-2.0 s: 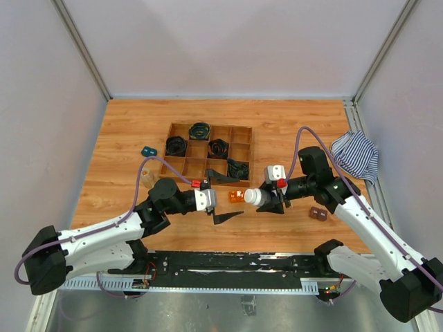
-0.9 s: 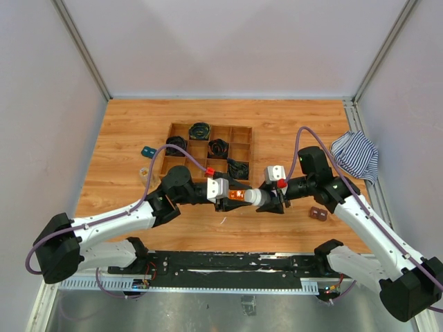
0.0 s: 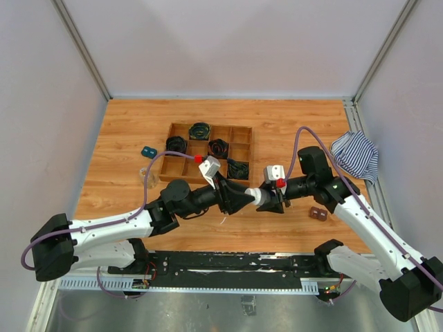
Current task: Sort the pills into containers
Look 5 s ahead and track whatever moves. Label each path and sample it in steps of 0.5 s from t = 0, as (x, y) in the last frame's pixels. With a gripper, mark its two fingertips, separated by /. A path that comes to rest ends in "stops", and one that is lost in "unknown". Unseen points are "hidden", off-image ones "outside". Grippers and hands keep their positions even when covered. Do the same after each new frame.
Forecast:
white pill bottle: (262, 197) (261, 197) (261, 198) (261, 199) (261, 198) (261, 197) (260, 194) (260, 194) (262, 190) (276, 166) (312, 126)
white bottle cap: (249, 196) (249, 196) (248, 197) (248, 197) (248, 197) (247, 195) (241, 186) (232, 187) hidden hidden hidden
robot's left gripper: (249, 188)/(255, 197) (236, 182)/(247, 201) (239, 181)/(243, 211) (248, 183)/(250, 207) (250, 188)/(251, 204) (249, 193)/(251, 201) (241, 187)/(244, 190) (230, 189)/(236, 190) (199, 210)/(207, 210) (199, 204)/(216, 204) (216, 194)/(229, 202)
robot's right gripper: (256, 208)/(255, 193) (256, 208)/(255, 193) (256, 210)/(254, 195) (256, 210)/(254, 195) (256, 210)/(254, 195) (256, 209)/(254, 194) (256, 206)/(254, 191) (256, 205)/(255, 190) (259, 200)/(259, 186) (266, 186)/(268, 172) (296, 113)/(302, 96)

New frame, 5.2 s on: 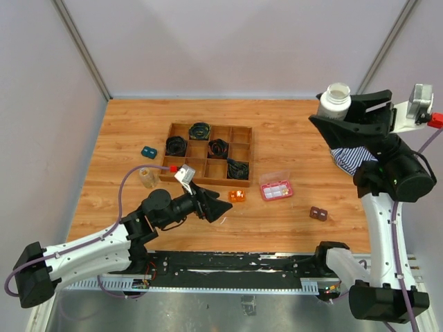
white pill bottle: (334, 105) (313, 116) (296, 163) (292, 180) (291, 189) stops
robot's left gripper: (219, 194)/(232, 203) (221, 186)/(233, 202) (218, 177)/(234, 194) (211, 178)/(227, 194) (209, 177)/(225, 193) stops
robot's right gripper: (314, 111)/(320, 93) (299, 124)/(304, 115) (288, 174)/(293, 162) (289, 197)/(292, 185) (290, 201)/(292, 190) stops

